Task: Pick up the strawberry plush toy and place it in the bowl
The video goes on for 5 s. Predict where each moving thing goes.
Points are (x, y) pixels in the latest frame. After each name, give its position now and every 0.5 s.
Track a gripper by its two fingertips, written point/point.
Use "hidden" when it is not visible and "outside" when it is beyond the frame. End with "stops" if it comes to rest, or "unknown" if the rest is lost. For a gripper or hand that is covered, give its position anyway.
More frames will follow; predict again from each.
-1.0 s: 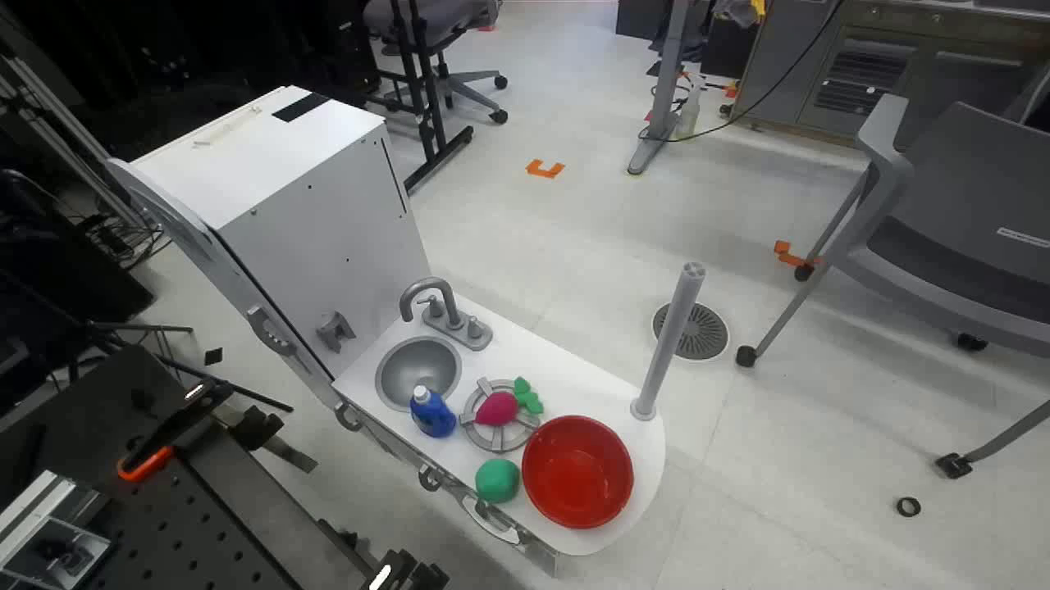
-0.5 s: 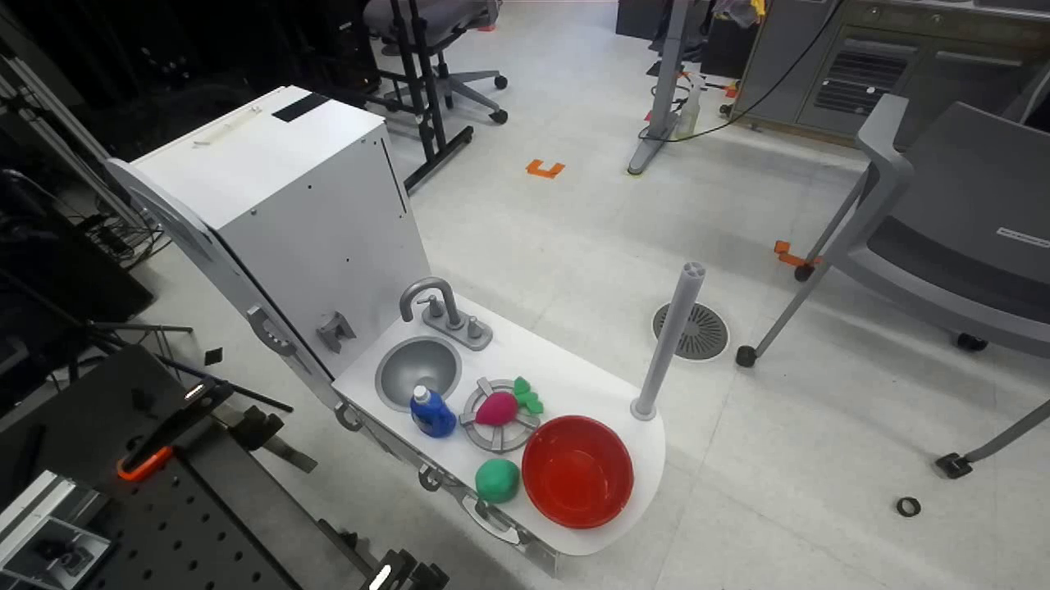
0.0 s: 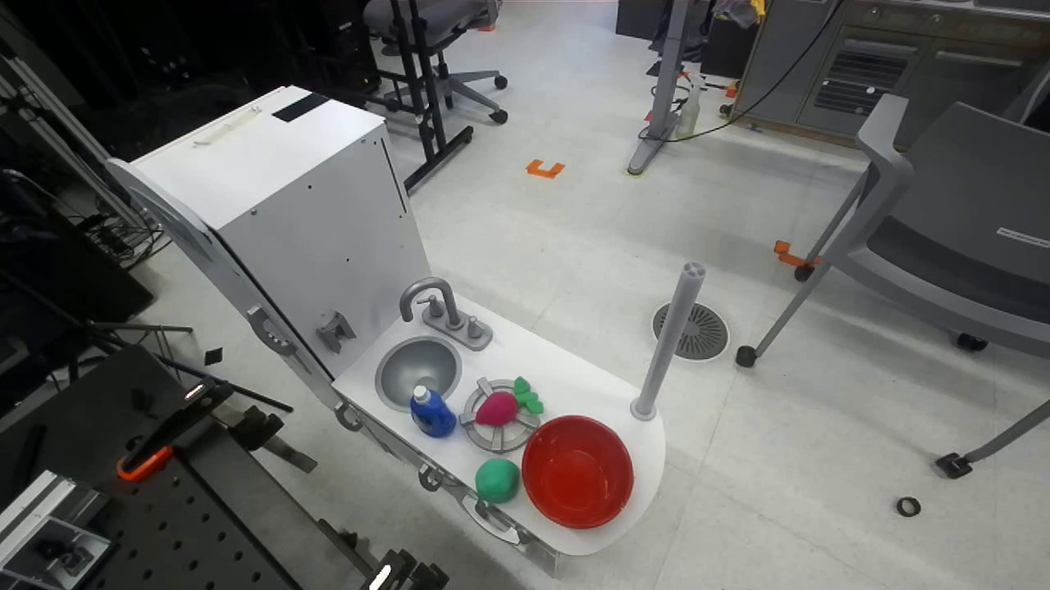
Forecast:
pink strawberry plush with green leaves: (505, 405) (505, 405) (505, 405) (505, 405) (505, 405) (505, 406) (507, 413) (506, 398) (512, 393) (537, 436) (563, 480)
gripper: outside (360, 120)/(310, 102) (479, 299)/(438, 263) (497, 397)/(465, 362) (511, 429)/(485, 395) (512, 428)/(491, 397) (499, 428)/(491, 412) (498, 411)/(496, 409) (494, 375)/(493, 374) (521, 426)/(521, 424) (548, 477)/(548, 475)

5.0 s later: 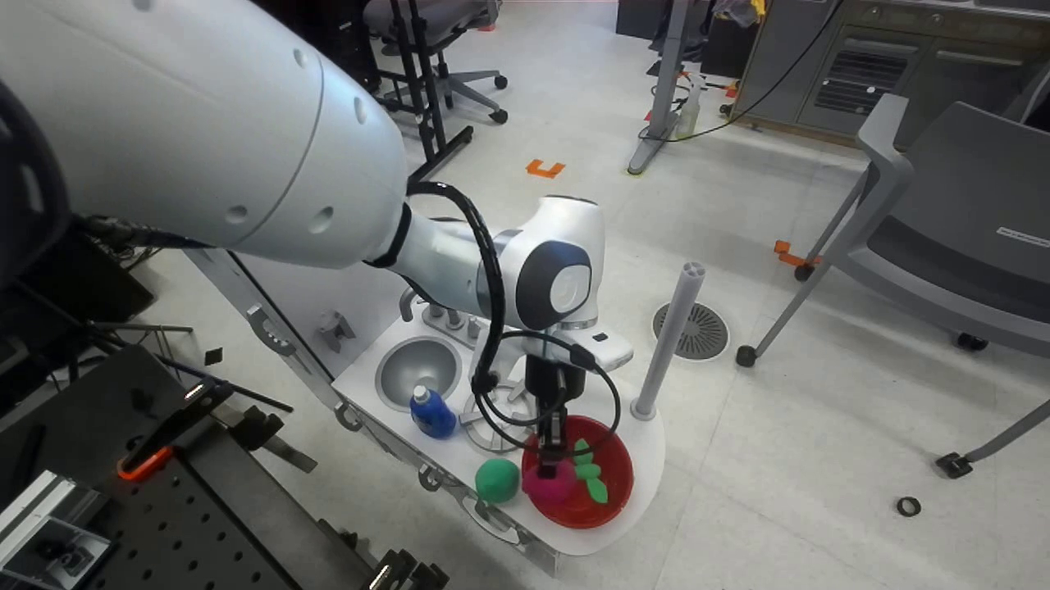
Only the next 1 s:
gripper: (548, 477)/(548, 475) (561, 465)/(560, 460) (562, 464)/(557, 436)

